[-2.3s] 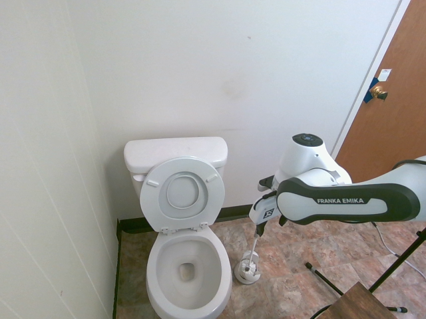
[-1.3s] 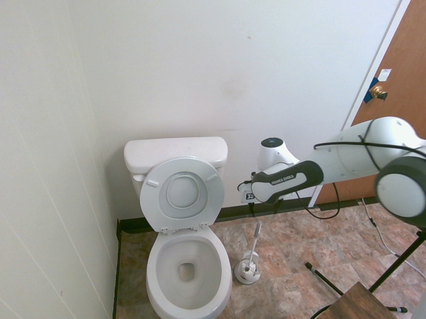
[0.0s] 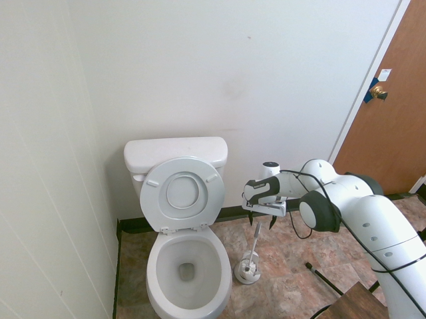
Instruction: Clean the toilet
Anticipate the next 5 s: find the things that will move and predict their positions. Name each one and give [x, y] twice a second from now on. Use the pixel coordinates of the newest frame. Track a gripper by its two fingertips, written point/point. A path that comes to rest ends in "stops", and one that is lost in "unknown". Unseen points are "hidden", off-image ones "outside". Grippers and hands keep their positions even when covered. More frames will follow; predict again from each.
white toilet brush: [252, 253] [252, 253] [252, 253] [252, 253] [252, 253] [253, 253] [257, 253] [265, 247] [265, 235] [253, 231] [231, 237]
robot gripper: [252, 226]/[270, 229] [250, 230]/[267, 235] [249, 232]/[263, 237] [251, 233]/[259, 236] [254, 234]/[258, 236] [255, 238]/[259, 239] [260, 239]/[265, 239] [269, 231]/[274, 232] [270, 220]/[275, 221] [258, 217]/[263, 218] [235, 225]/[239, 226]

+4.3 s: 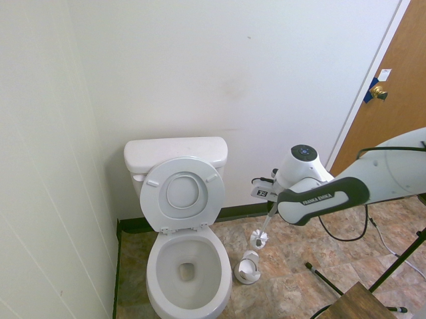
white toilet brush: [264, 229] [242, 234] [220, 239] [198, 245] [185, 248] [181, 249] hidden hidden hidden [200, 255] hidden
robot gripper: [269, 213]/[274, 215] [246, 221]/[250, 223] [222, 229]/[227, 231] [199, 237]/[204, 238] [182, 239]/[187, 240] [176, 241]/[181, 241] [168, 247]/[173, 246] [160, 261]/[166, 260] [181, 275]/[186, 274] [197, 252]/[202, 251] [170, 253]/[175, 252]

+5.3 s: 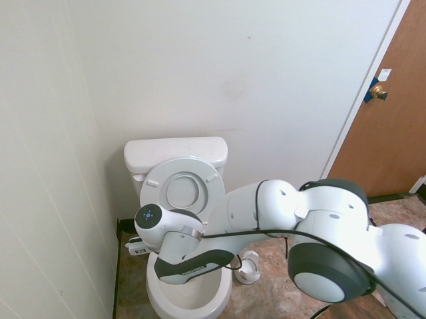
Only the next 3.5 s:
white toilet brush: hidden [192, 233] [265, 227] [277, 233] [266, 242] [255, 251] [253, 254] [252, 257]
robot gripper: [163, 255]/[168, 254] [185, 233]/[190, 233] [264, 220]/[270, 220] [278, 223]/[284, 224] [267, 232]/[272, 233] [256, 241]/[261, 242] [255, 243]/[259, 243] [253, 244]/[258, 245]

